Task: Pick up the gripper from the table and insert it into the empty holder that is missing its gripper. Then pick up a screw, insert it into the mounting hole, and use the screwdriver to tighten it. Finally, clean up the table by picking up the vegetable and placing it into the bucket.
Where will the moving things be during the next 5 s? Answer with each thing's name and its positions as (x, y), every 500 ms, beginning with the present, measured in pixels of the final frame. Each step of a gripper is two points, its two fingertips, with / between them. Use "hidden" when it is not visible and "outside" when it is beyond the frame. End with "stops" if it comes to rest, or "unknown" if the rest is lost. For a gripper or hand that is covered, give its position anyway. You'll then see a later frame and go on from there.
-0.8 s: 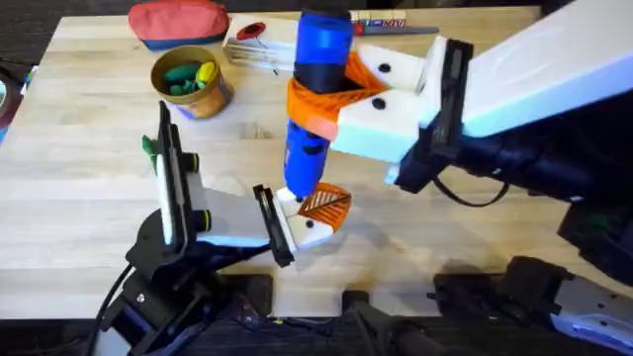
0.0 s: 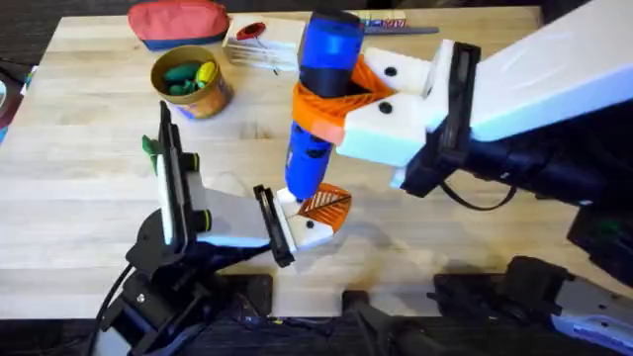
blue electric screwdriver: (319, 105) (399, 78) (466, 74) hidden (473, 111) stops
left gripper: (350, 195)/(351, 198) (350, 195)/(351, 198) (347, 189)/(355, 205) (339, 172)/(364, 224) (337, 169)/(365, 226) (329, 157)/(361, 207) (227, 115)/(291, 141) (203, 96)/(276, 108) (185, 116)/(248, 117) (162, 144)/(214, 134) (139, 172)/(179, 150)
right gripper: (295, 88)/(320, 59) (376, 63)/(397, 45) (447, 65)/(465, 53) (463, 114)/(475, 99) (463, 117)/(474, 100) (453, 100)/(495, 82) (453, 69)/(519, 53) (453, 60)/(523, 42) stops

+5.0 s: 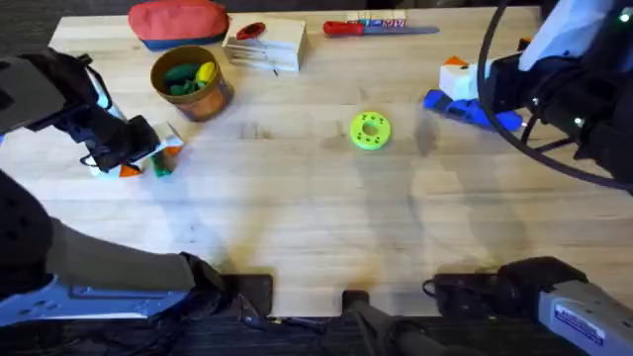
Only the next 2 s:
green toy vegetable: (156, 156) (139, 127) (149, 94) (176, 68) (188, 70)
left gripper: (139, 172)/(179, 150) (127, 130)/(150, 119) (139, 92)/(156, 86) (165, 64)/(182, 59) (177, 59)/(195, 55)
right gripper: (453, 57)/(523, 42) (451, 68)/(519, 53) (450, 73)/(517, 59) (450, 79)/(517, 69) (450, 111)/(516, 101)

